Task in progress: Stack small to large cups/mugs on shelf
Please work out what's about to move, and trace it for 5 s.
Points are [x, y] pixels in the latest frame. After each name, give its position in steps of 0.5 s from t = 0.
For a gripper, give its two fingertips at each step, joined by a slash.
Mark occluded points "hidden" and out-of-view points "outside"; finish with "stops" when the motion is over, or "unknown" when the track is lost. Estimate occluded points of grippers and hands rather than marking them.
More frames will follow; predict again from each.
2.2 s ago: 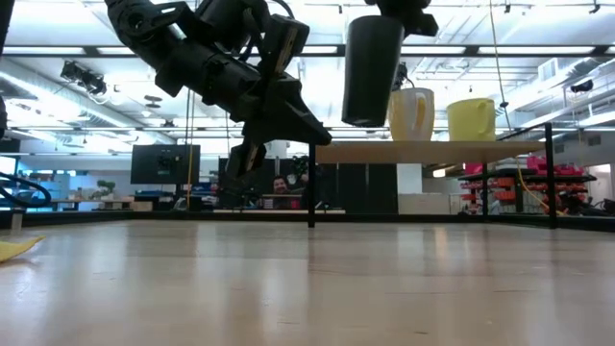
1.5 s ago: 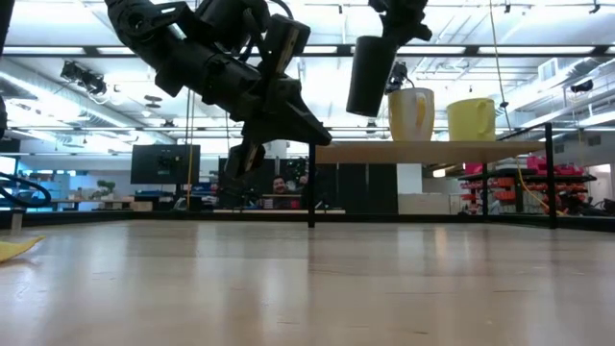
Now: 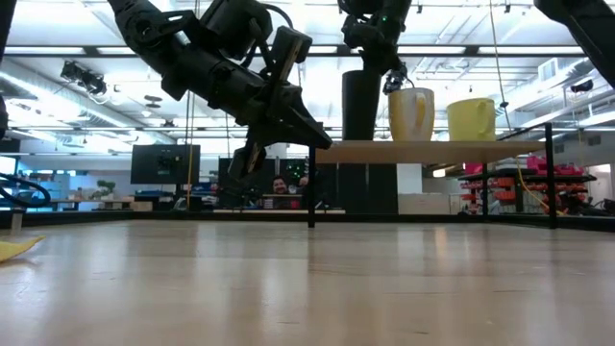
robot's left gripper: [328, 146]/[329, 144] [328, 146]/[330, 144] [328, 146]/[329, 144] [328, 146]/[329, 144] [329, 146]/[329, 144] [328, 146]/[329, 144] [327, 142]/[328, 139] [315, 54]/[315, 52] outside outside outside
robot's right gripper: [363, 90]/[363, 90] [363, 90]/[363, 90] [362, 89]/[362, 90] [363, 94]/[363, 94] [358, 93]/[360, 95] [357, 81]/[360, 83] [390, 22]/[395, 27] outside outside outside outside

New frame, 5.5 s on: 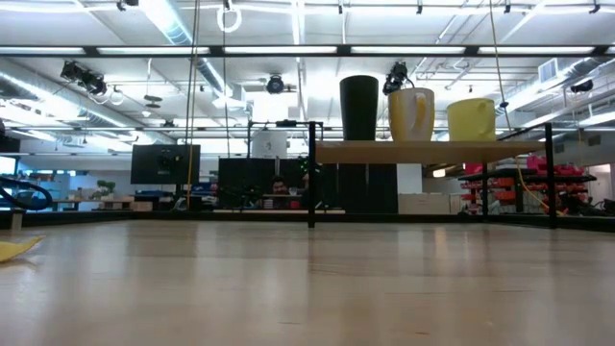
robot's left gripper: outside outside outside outside outside outside outside outside outside outside [148, 12]/[146, 8]

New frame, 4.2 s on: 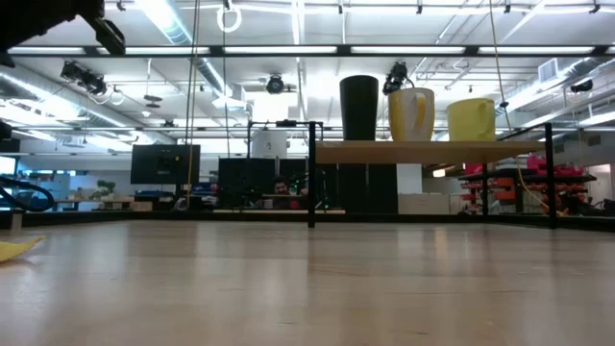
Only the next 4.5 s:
robot's left gripper: outside outside [149, 16]/[147, 13] [151, 23]/[149, 20] [155, 61]/[153, 57] [153, 72]/[152, 70] stops
robot's right gripper: outside outside outside outside [499, 20]/[489, 33] [497, 49]/[488, 59] stops

